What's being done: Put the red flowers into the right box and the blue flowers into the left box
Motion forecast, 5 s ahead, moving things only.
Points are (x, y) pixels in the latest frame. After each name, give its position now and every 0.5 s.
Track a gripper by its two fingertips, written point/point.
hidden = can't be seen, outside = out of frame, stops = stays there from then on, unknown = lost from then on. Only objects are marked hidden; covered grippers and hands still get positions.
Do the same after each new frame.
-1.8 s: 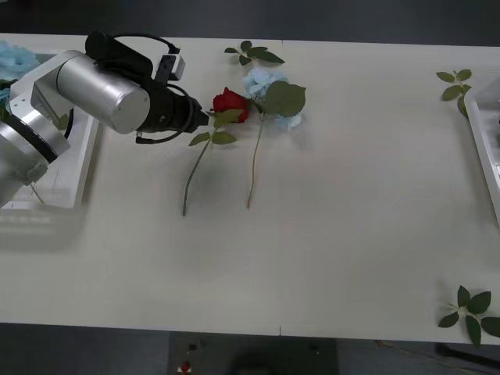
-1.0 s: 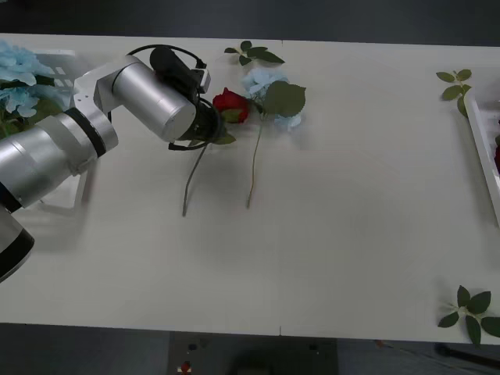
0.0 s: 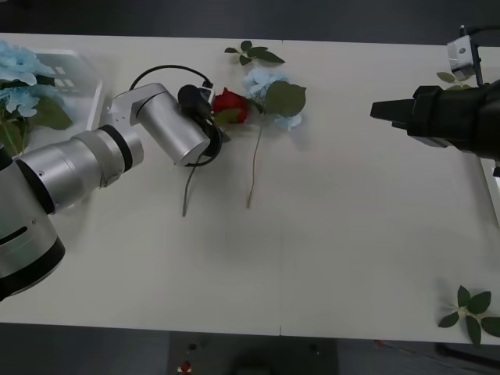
red rose: (217, 136) (216, 136) (205, 135) (202, 132) (156, 94) (136, 68) (152, 58) (210, 60) (268, 73) (282, 79) (285, 77)
left gripper: (222, 142)/(199, 138) (215, 141)/(203, 138) (204, 140)/(200, 138) (201, 137)/(197, 136) (155, 102)/(151, 99) (140, 80)/(136, 78) (161, 75)/(158, 73) (222, 78)/(218, 76) (274, 94)/(270, 92) (288, 100)/(284, 97) (289, 99)/(284, 95)
right gripper: (370, 110)/(392, 124) (362, 130)/(384, 141) (361, 155)/(383, 161) (357, 153)/(380, 160) (355, 152)/(378, 159) (343, 145)/(367, 155) (322, 137)/(349, 149) (299, 145)/(328, 152) (280, 154)/(306, 153) (251, 153)/(275, 152) (242, 149)/(252, 147)

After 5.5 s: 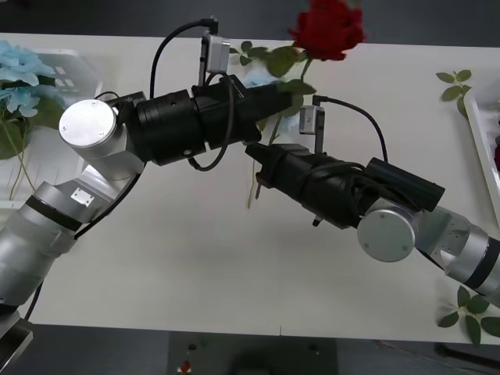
red rose: (300, 78) (307, 77) (367, 72) (434, 67) hidden hidden hidden hidden hidden hidden hidden
left gripper: (292, 100)/(281, 87) (303, 109)/(274, 81) (302, 106)/(273, 80) (237, 101)/(216, 90) (201, 102)/(193, 100) (228, 70)/(216, 71) (256, 86)/(238, 86) (265, 118)/(242, 114) (270, 134)/(247, 130) (263, 138)/(249, 135) (256, 142)/(252, 141)
right gripper: (245, 149)/(249, 148) (252, 148)/(256, 147) (323, 150)/(327, 150) (403, 141)/(407, 141) outside outside outside outside outside outside (395, 121)/(406, 114)

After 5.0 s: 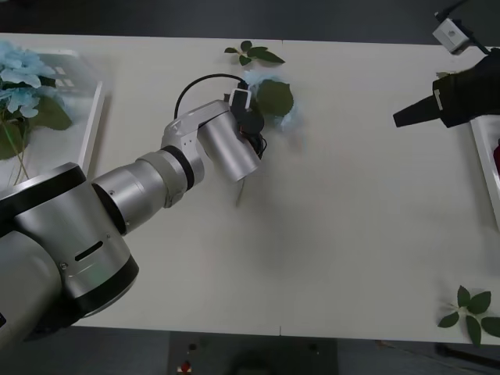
blue flower: (262, 116) (259, 106) (255, 96) (241, 66) (128, 41) hidden hidden (9, 90) (9, 101) (6, 106) (4, 107)
left gripper: (256, 142)/(252, 141) (255, 132)/(250, 131) (254, 123)/(249, 121) (238, 98)/(234, 95) (130, 78)/(126, 76) outside outside outside (4, 141)/(0, 137) (6, 140)/(3, 131) (6, 141)/(11, 122)
right gripper: (395, 121)/(406, 114) (389, 142)/(396, 118) (384, 163)/(387, 123) (389, 173)/(391, 131) stops

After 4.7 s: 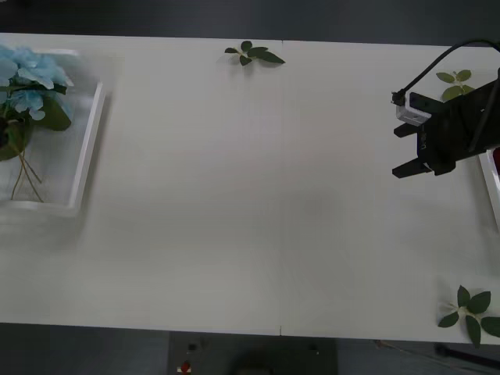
left gripper: (8, 139)/(5, 128) (5, 143)/(16, 118) outside outside outside (91, 77)/(84, 73) (107, 175)/(99, 123) (153, 178)/(144, 129) (198, 180)/(189, 134) (170, 170)/(163, 123) (176, 167)/(167, 121)

